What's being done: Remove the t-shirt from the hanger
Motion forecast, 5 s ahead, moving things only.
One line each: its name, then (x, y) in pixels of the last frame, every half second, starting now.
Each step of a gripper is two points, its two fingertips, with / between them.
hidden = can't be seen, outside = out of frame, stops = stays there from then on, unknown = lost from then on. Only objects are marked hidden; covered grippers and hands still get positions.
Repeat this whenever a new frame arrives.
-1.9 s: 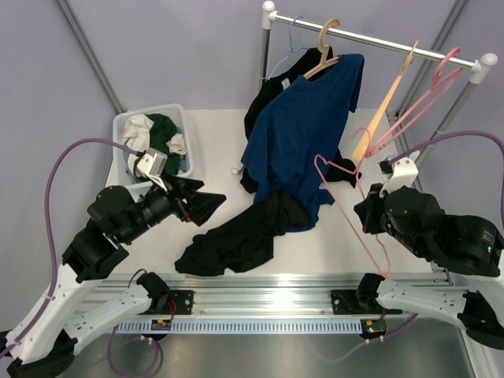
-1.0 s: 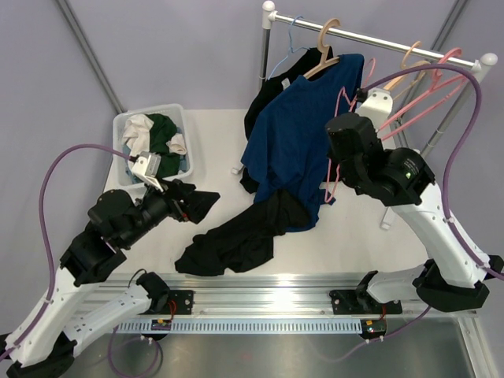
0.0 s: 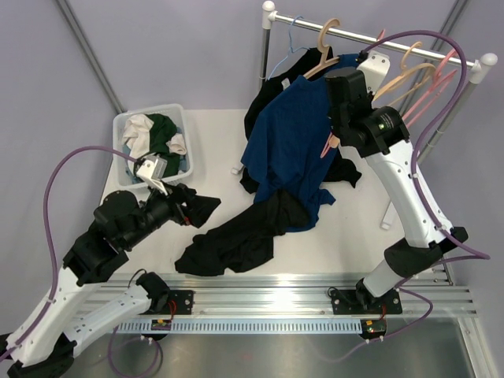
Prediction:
plain black t-shirt: (242, 235) (242, 235) (242, 235) (242, 235) (242, 235) (242, 235) (234, 226) (193, 181) (160, 137) (150, 124) (156, 128)
light orange hanger: (380, 98) (382, 100) (384, 102) (387, 105) (392, 108) (399, 109) (394, 109) (397, 109) stops
thick pink plastic hanger: (414, 107) (417, 108) (420, 110) (422, 111) stops
robot's left gripper: (197, 191)/(220, 199) (202, 194)/(225, 205) (207, 195)/(230, 208) (207, 197)/(231, 210) (213, 210)/(238, 219) (217, 234)/(241, 244) (228, 239)/(230, 240) (183, 162)/(183, 162) (144, 111)/(144, 111) (121, 103)/(122, 103) (144, 109)/(144, 109)
robot's right gripper: (348, 105)/(348, 105) (354, 100)/(354, 100) (352, 104)/(352, 104) (335, 100)/(366, 109) (338, 126)/(372, 131) (297, 176)/(327, 168) (308, 178)/(337, 168) (318, 184)/(345, 173) (302, 207)/(325, 195) (312, 210)/(333, 196) (314, 209)/(335, 196)

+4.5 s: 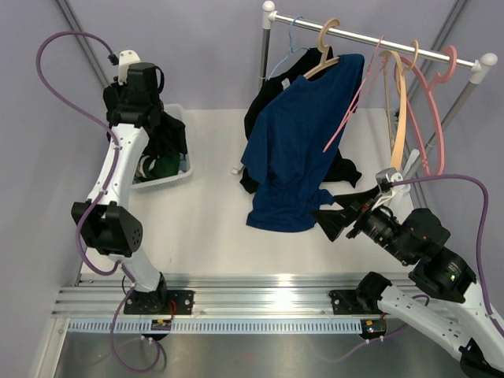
plain black t-shirt: (150, 124) (156, 128) (161, 132) (160, 132) (160, 132) (161, 130) (158, 132) (150, 136) stops
robot's left gripper: (121, 103)/(122, 103) (144, 109)/(144, 109) (144, 135)/(145, 135) (130, 133)/(154, 123) (158, 99)/(160, 98) (198, 107)/(198, 107) (167, 122)/(168, 122) (148, 136)/(148, 136) (144, 135)/(163, 129) (126, 105)/(153, 96) (122, 129)/(122, 129)

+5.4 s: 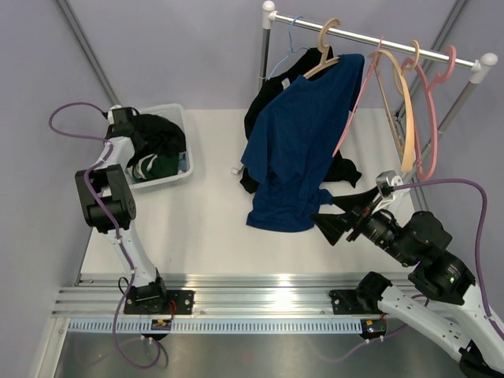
blue printed t-shirt: (299, 142) (299, 142) (299, 142) (299, 142) (299, 142) (299, 142) (303, 144) (308, 150) stops
beige hanger with wide hook: (317, 76) (317, 76) (317, 76) (317, 76) (317, 76) (317, 76) (324, 77) (336, 82) (340, 83) (341, 83) (337, 81)
robot's left gripper: (135, 149)/(135, 149) (133, 148)/(145, 141) (124, 119)/(148, 104) (192, 180)/(215, 175) (225, 206)/(245, 212) (223, 215)/(242, 223) stops
robot's right gripper: (311, 214)/(330, 198) (308, 213)/(328, 198) (302, 210)/(323, 196) (302, 172)/(331, 167) (287, 98)/(321, 105) (283, 85)/(316, 94) (303, 98)/(326, 105) (322, 99)/(337, 103) (322, 94)/(339, 97) (312, 94)/(333, 98) (311, 93)/(327, 98)

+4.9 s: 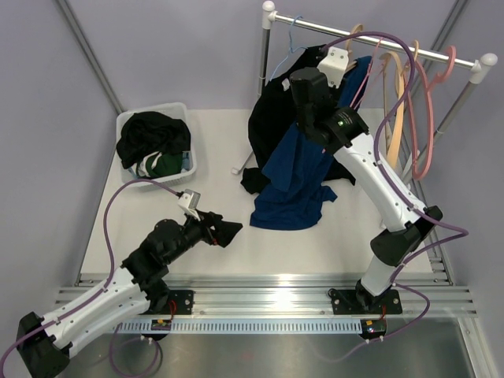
blue printed t-shirt: (309, 148) (309, 147) (308, 148) (308, 148) (316, 148) (331, 166) (336, 215) (296, 267) (272, 259) (259, 250) (246, 247)
beige hanger with wide hook: (337, 81) (336, 80) (335, 79) (333, 78) (344, 67) (346, 103) (335, 173) (295, 239) (266, 224) (253, 214) (238, 212)
robot's left gripper: (222, 216)/(241, 224) (222, 215)/(241, 223) (221, 217)/(240, 224) (221, 216)/(239, 224) (221, 217)/(239, 225) (215, 210)/(233, 221) (202, 204)/(217, 231) (195, 194)/(205, 232) (247, 189)/(247, 221) (262, 191)/(259, 215) (264, 202)/(264, 203)
robot's right gripper: (311, 93)/(328, 98) (319, 91)/(326, 94) (317, 97)/(325, 101) (321, 99)/(323, 99) (340, 94)/(342, 94) (355, 124)/(357, 124) (359, 203)/(361, 202) (341, 265)/(342, 263) (312, 247)/(312, 245) (292, 232)/(292, 230) (289, 231)/(289, 229)

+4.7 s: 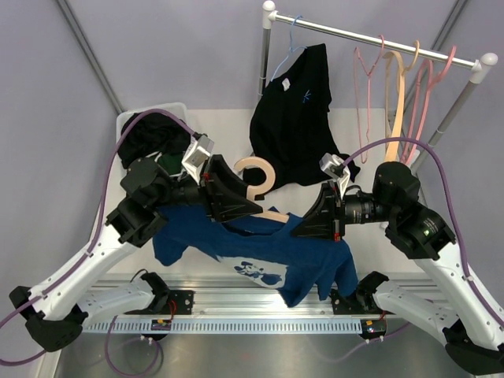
blue printed t-shirt: (255, 247) (241, 246) (226, 246) (210, 243) (198, 240) (193, 240) (214, 229) (226, 225) (224, 226) (224, 232) (230, 238)
beige hanger with wide hook: (249, 212) (233, 213) (212, 218) (189, 224) (177, 220) (175, 207) (206, 177) (224, 162) (214, 164) (229, 158) (226, 194)
robot's left gripper: (264, 197)/(263, 208) (260, 202)/(260, 203) (219, 201)/(220, 202) (199, 204)/(199, 205) (162, 201)/(162, 202) (153, 185)/(154, 186) (191, 156)/(192, 157) (198, 145)/(198, 147) (180, 156)/(180, 157) (203, 144)/(203, 145) (197, 170)/(198, 171)
robot's right gripper: (291, 232)/(291, 230) (285, 233)/(286, 210) (296, 231)/(304, 203) (295, 205)/(295, 205) (299, 173)/(299, 173) (284, 180)/(284, 180) (276, 170)/(276, 170) (276, 170)/(276, 170) (275, 167)/(275, 167) (270, 177)/(270, 177) (282, 176)/(286, 175)

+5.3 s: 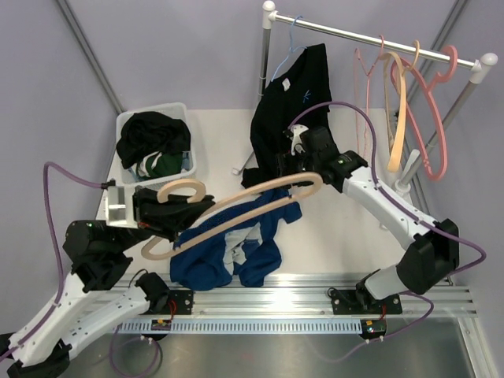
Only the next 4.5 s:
beige hanger with wide hook: (224, 214) (210, 252) (217, 255) (232, 247) (243, 240) (264, 233) (305, 212) (326, 171) (338, 124) (343, 94)
robot's left gripper: (213, 198)/(214, 199) (211, 243)/(211, 245) (246, 237)/(246, 237) (252, 230)/(252, 231) (256, 224)/(256, 225) (242, 188)/(251, 216) (208, 184)/(226, 205) (209, 193)/(229, 209) (196, 194)/(218, 209) (184, 199)/(206, 216)
robot's right gripper: (277, 184)/(294, 178) (303, 149)/(326, 135) (281, 230)/(287, 206) (280, 251)/(282, 230) (280, 245)/(280, 245) (294, 235)/(294, 235) (334, 233)/(334, 233) (356, 198)/(356, 198) (322, 126)/(322, 126) (344, 107)/(344, 107)

